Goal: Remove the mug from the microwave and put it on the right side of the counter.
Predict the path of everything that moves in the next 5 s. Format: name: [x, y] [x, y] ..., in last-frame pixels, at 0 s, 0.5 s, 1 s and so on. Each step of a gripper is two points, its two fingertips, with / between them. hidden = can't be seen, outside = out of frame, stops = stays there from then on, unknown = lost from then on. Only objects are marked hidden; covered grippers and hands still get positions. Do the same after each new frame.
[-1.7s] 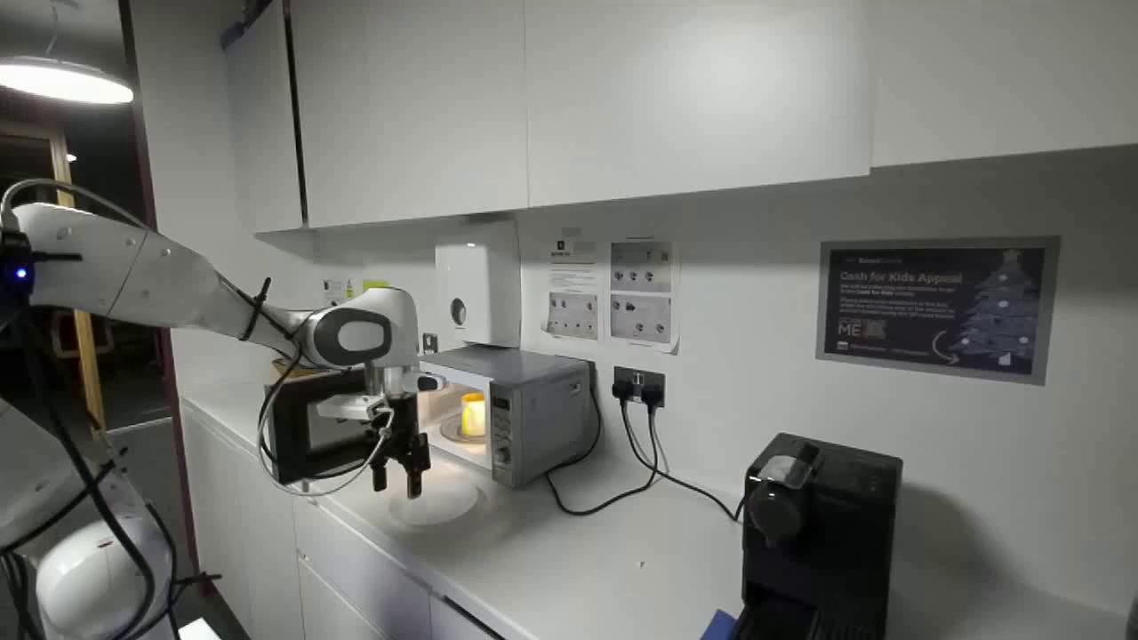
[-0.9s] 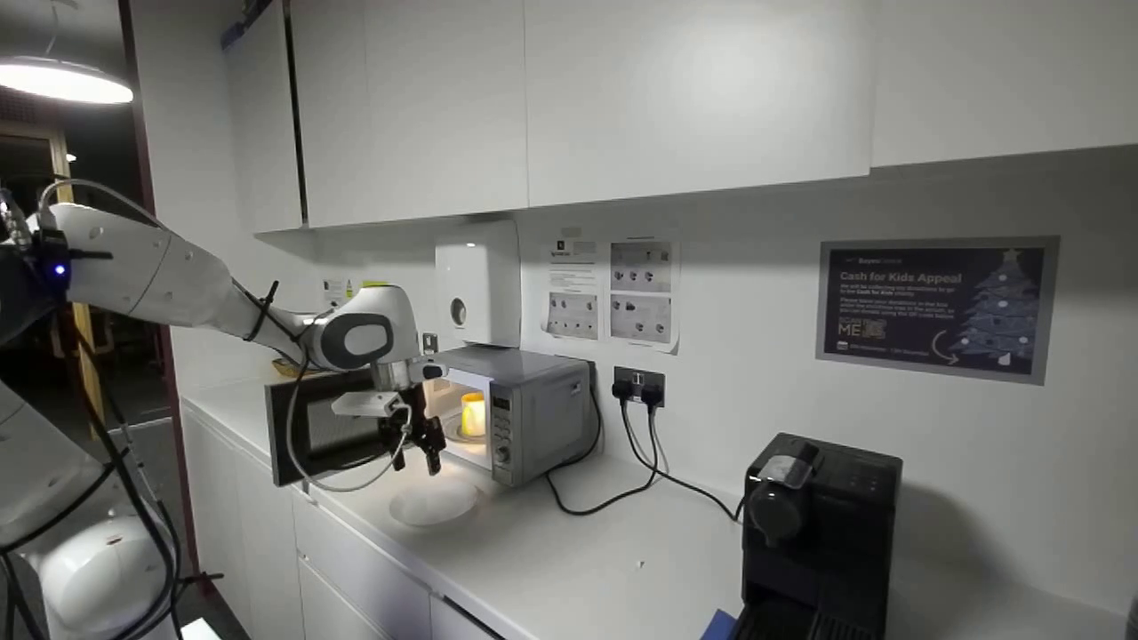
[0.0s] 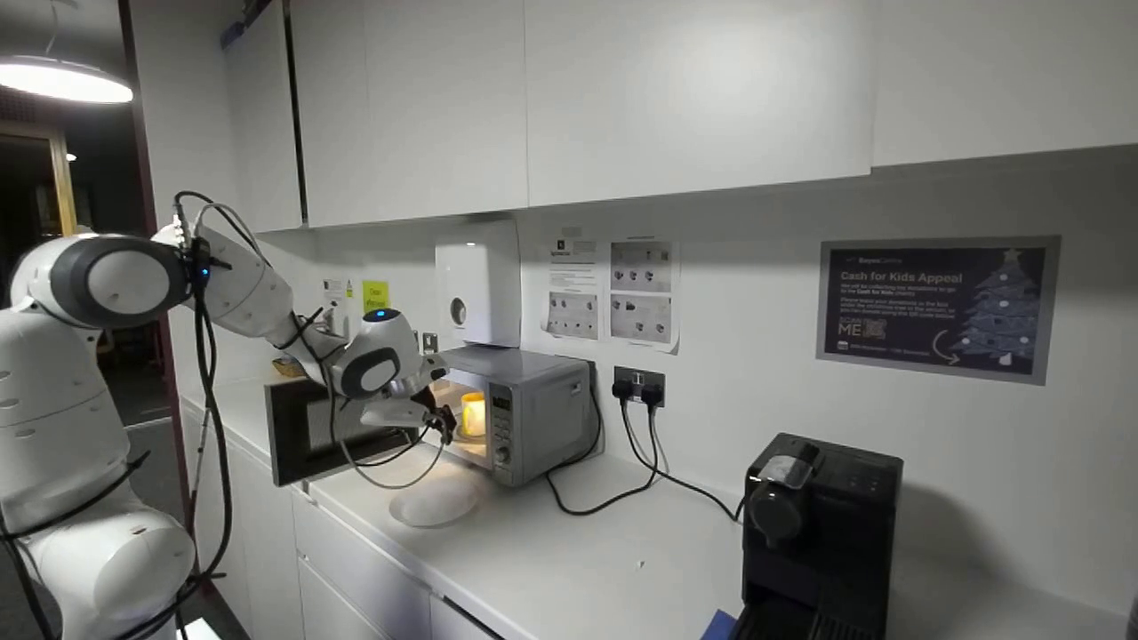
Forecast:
gripper: [449, 443]/[416, 441] [451, 435]/[419, 437] [450, 436]/[418, 439] [453, 432]/[421, 435] [451, 420]/[421, 423] [456, 424]/[427, 426] [473, 413]/[444, 416] [471, 413]/[442, 415] [478, 408]/[451, 409] stops

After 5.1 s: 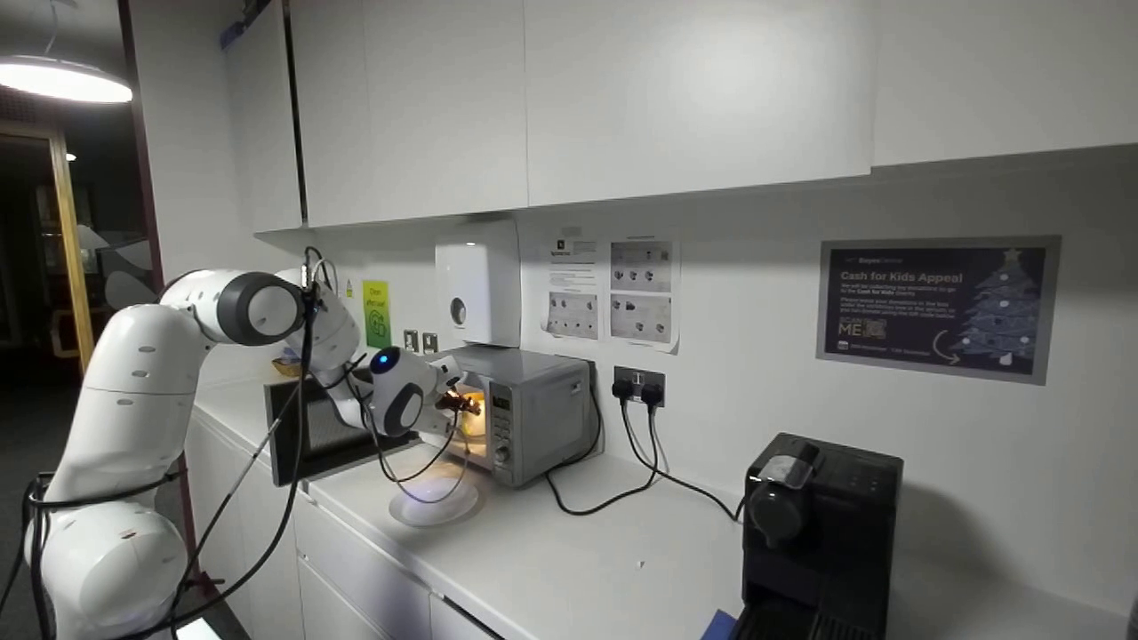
white and yellow mug: [473, 414] [473, 414] [471, 414] [468, 415] [463, 418] [462, 418] [462, 418] [462, 416] [461, 412] [459, 407] [450, 405]
gripper: [479, 412]/[458, 409] [473, 411]/[468, 410] [469, 412]/[464, 411] [461, 413]/[456, 412] [454, 415]/[449, 415] [455, 414]/[450, 414] [455, 414]/[449, 413] [454, 412]/[449, 412] [456, 405]/[451, 405] [451, 401]/[446, 401] [441, 403]/[436, 403]

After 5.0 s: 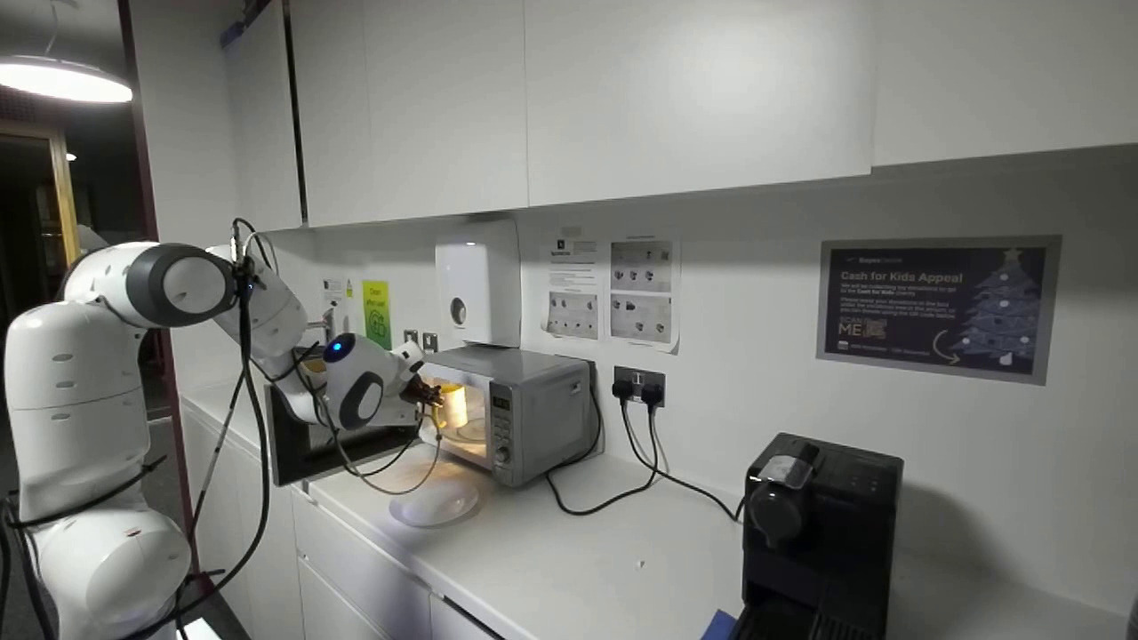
white and yellow mug: [450, 405] [440, 415] [439, 410] [438, 403] [438, 397] [441, 392] [432, 409] [419, 423] [420, 422] [433, 417] [441, 405]
gripper: [441, 403]/[436, 403] [431, 412]/[425, 412] [419, 420]/[413, 420] [422, 405]/[417, 405] [428, 392]/[423, 391] [430, 388]/[425, 387] [423, 406]/[417, 405] [404, 420]/[399, 420] [408, 415]/[403, 415] [422, 409]/[417, 408] [423, 398]/[420, 397]

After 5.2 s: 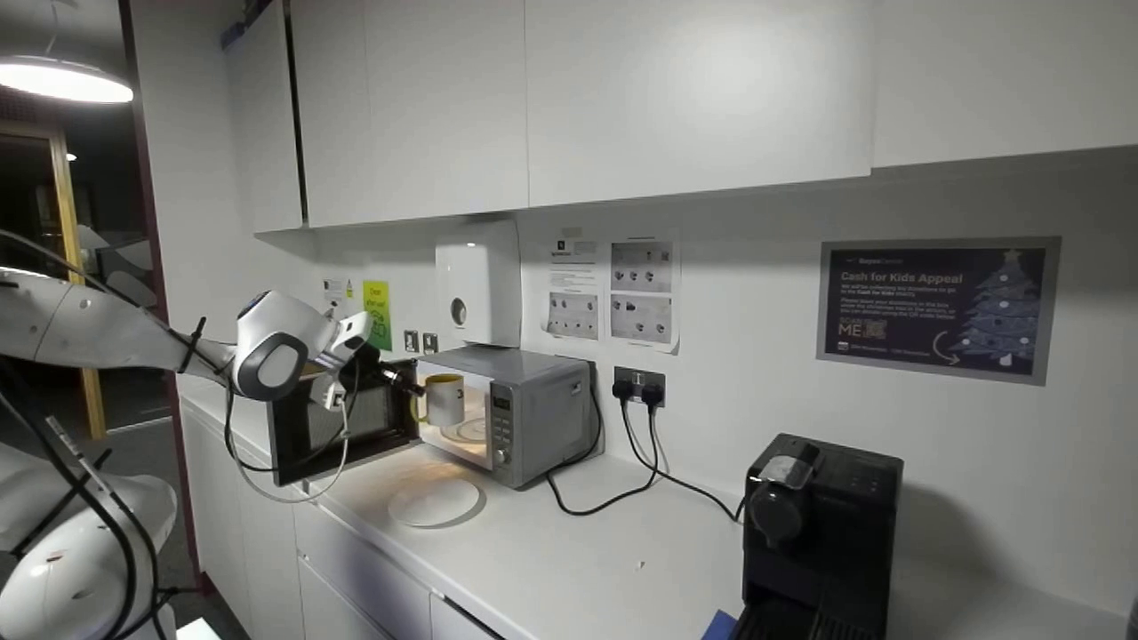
white and yellow mug: [443, 400] [446, 402] [449, 404] [460, 406] [483, 412] [503, 420] [507, 427] [510, 444] [526, 461] [545, 482] [563, 509]
gripper: [424, 393]/[421, 391] [428, 390]/[425, 389] [428, 398]/[425, 397] [439, 396]/[437, 395] [461, 401]/[460, 399] [479, 410]/[477, 408] [482, 416]/[480, 414] [485, 431]/[483, 428] [502, 447]/[501, 444] [521, 469]/[520, 465] [538, 496]/[537, 491]

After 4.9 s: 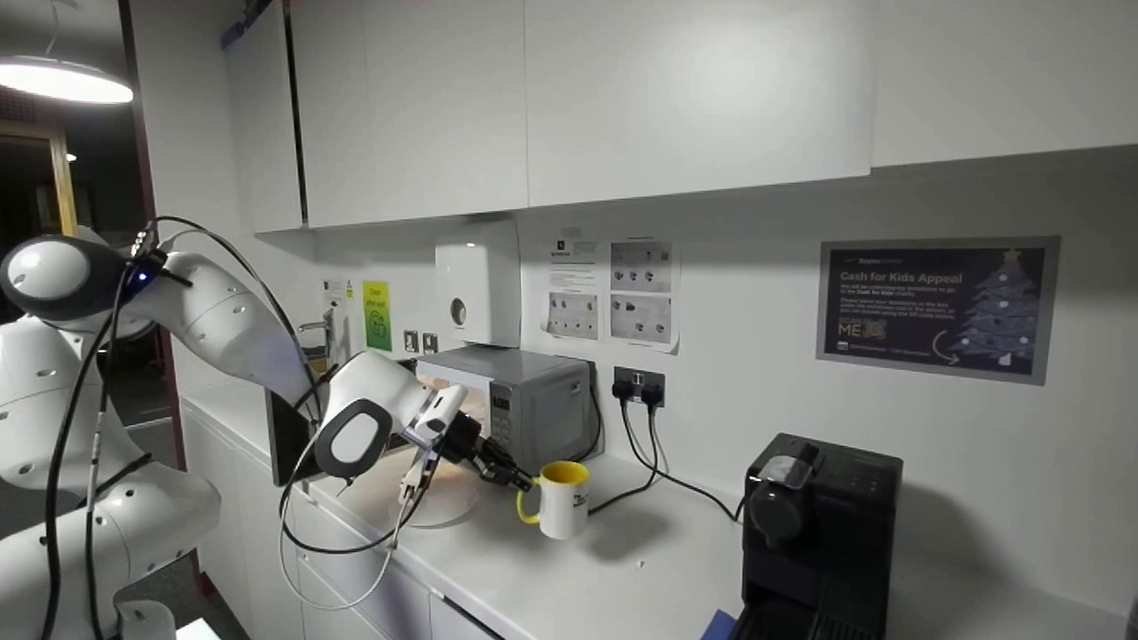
white and yellow mug: [560, 500] [569, 532] [565, 540] [562, 550] [566, 557] [572, 544] [575, 528] [570, 539] [566, 551] [567, 562] [567, 564]
gripper: [534, 487]/[533, 483] [541, 516]/[541, 511] [536, 523]/[536, 518] [535, 531]/[535, 526] [537, 539]/[538, 533] [543, 528]/[544, 522] [546, 512]/[547, 507] [540, 518]/[541, 512] [537, 535]/[538, 530] [537, 547]/[538, 542] [538, 550]/[540, 543]

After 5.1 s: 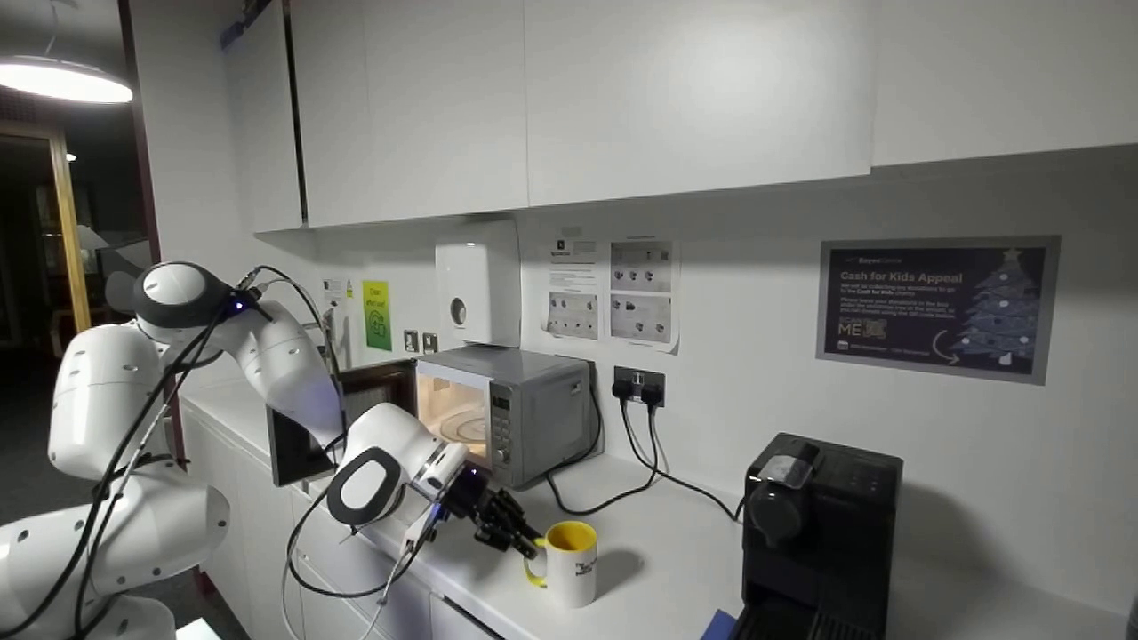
gripper: [537, 553]/[540, 541] [529, 564]/[537, 536] [528, 552]/[536, 521] [523, 516]/[528, 488] [509, 482]/[509, 459] [477, 474]/[472, 455] [447, 467]/[433, 448] [441, 462]/[413, 446] stops

